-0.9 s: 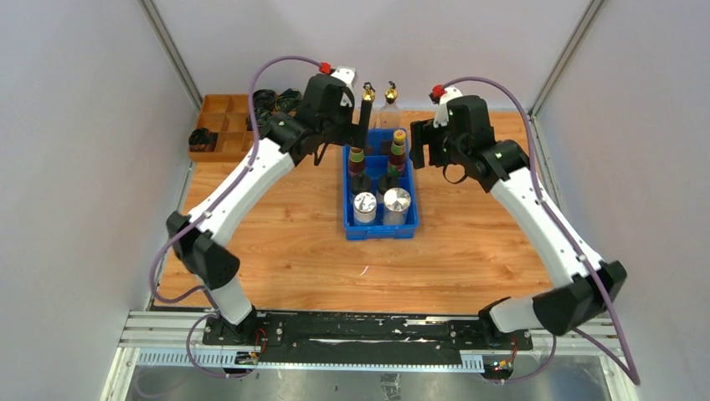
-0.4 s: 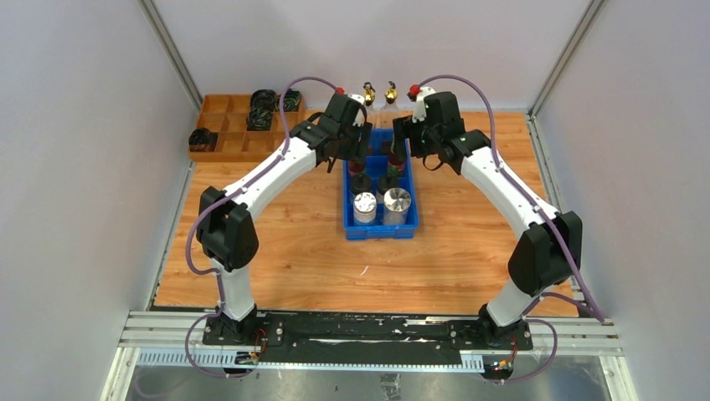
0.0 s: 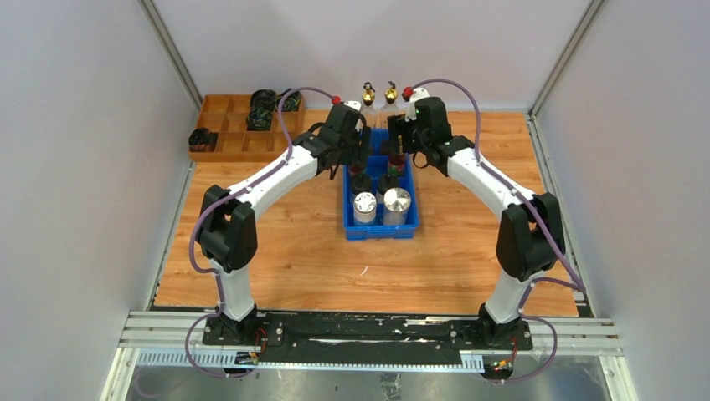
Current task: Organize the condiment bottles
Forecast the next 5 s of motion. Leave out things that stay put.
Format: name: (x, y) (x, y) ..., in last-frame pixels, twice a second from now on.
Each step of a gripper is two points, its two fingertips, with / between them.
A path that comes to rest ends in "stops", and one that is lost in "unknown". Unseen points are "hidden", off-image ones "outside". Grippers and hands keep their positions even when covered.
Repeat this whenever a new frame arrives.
robot's left gripper: (342, 155)/(365, 158) (350, 148)/(372, 148) (358, 153)/(379, 153) (348, 156)/(379, 157) (340, 150)/(372, 151) (333, 145)/(367, 148) (309, 152)/(344, 156) (289, 202)/(322, 208) (291, 213)/(322, 219) (294, 214)/(325, 220) (296, 214)/(328, 220)
robot's right gripper: (390, 142)/(414, 136) (394, 139)/(407, 136) (395, 142)/(406, 140) (386, 146)/(397, 143) (375, 150)/(399, 143) (385, 142)/(411, 135) (398, 165)/(429, 152) (422, 219)/(453, 207) (422, 229)/(452, 219) stops

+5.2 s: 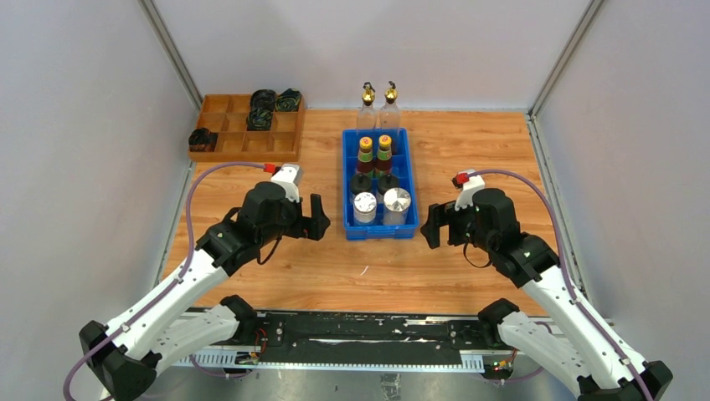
robot's left gripper: (298, 214)/(329, 221) (299, 215)/(330, 221) (308, 209)/(338, 214) (311, 163)/(338, 163) (323, 153)/(345, 152) (330, 155)/(350, 153) (334, 154)/(353, 152) (335, 159)/(354, 157) (322, 134)/(351, 133) (294, 160)/(326, 162) (271, 194)/(303, 198)
robot's right gripper: (422, 228)/(452, 219) (422, 228)/(453, 218) (423, 224)/(449, 218) (414, 176)/(435, 173) (404, 160)/(419, 159) (406, 164)/(410, 164) (411, 167)/(414, 167) (415, 171)/(418, 171) (415, 164)/(442, 163) (435, 187)/(466, 183) (440, 215)/(471, 211)

